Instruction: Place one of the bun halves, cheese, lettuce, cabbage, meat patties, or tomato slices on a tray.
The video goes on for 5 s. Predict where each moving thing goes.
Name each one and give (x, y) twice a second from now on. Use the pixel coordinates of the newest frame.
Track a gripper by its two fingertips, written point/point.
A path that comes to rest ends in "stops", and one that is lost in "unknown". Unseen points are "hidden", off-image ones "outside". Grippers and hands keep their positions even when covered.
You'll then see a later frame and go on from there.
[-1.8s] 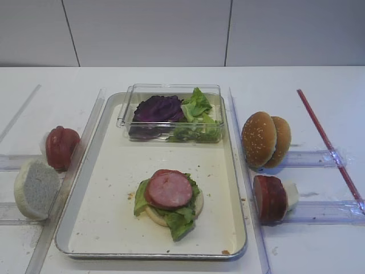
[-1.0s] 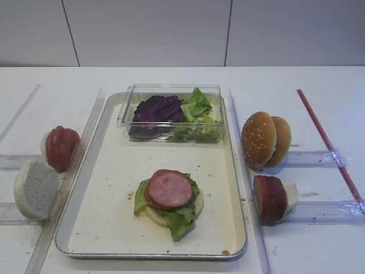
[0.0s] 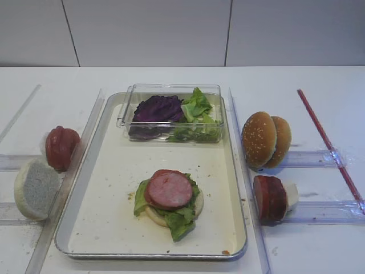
black robot gripper: outside outside outside outside (96, 41)/(94, 38) (134, 54)/(132, 52) (157, 74)/(156, 72) (164, 93)/(164, 90) (165, 105)/(165, 100) (167, 114)/(166, 106) (168, 120)/(167, 110)

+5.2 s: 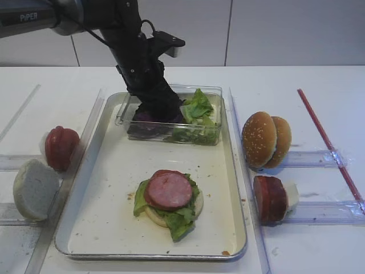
purple cabbage leaf: (158, 113) (157, 113) (157, 111) (158, 99) (160, 86) (155, 77) (143, 72) (130, 68) (121, 86) (113, 117) (129, 143)
black robot gripper: (168, 121)/(167, 112) (167, 120)/(166, 114) (165, 116)/(165, 113) (166, 101)/(165, 99) (167, 87)/(166, 84) (162, 77)/(160, 74) (148, 73)/(147, 70) (134, 69)/(133, 65) (124, 87)/(122, 84) (115, 119)/(113, 115) (133, 144)/(131, 140)

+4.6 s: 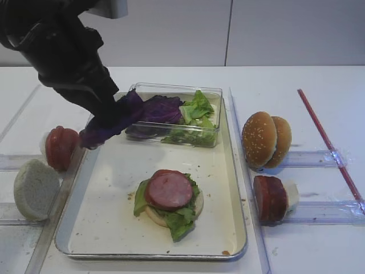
purple cabbage leaf: (112, 120) (132, 146) (149, 166) (159, 169) (166, 173) (168, 180) (169, 184) (167, 187) stops
black robot gripper: (114, 123)/(112, 119) (136, 147)/(134, 143) (155, 167)/(153, 163) (168, 172)/(165, 168) (178, 183)/(175, 178) (181, 192)/(178, 187) (183, 196)/(178, 188) (185, 197)/(177, 185) (187, 198)/(177, 182) (191, 196)/(179, 180) (195, 175)/(180, 170)

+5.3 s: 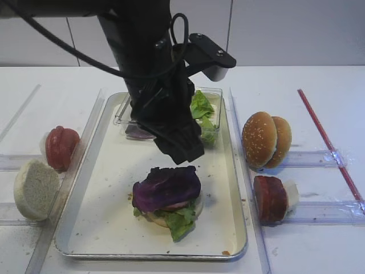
black robot gripper: (196, 157)/(181, 162) (155, 137)/(139, 128) (94, 110)/(70, 99) (41, 87)/(9, 78) outside outside outside outside outside outside outside

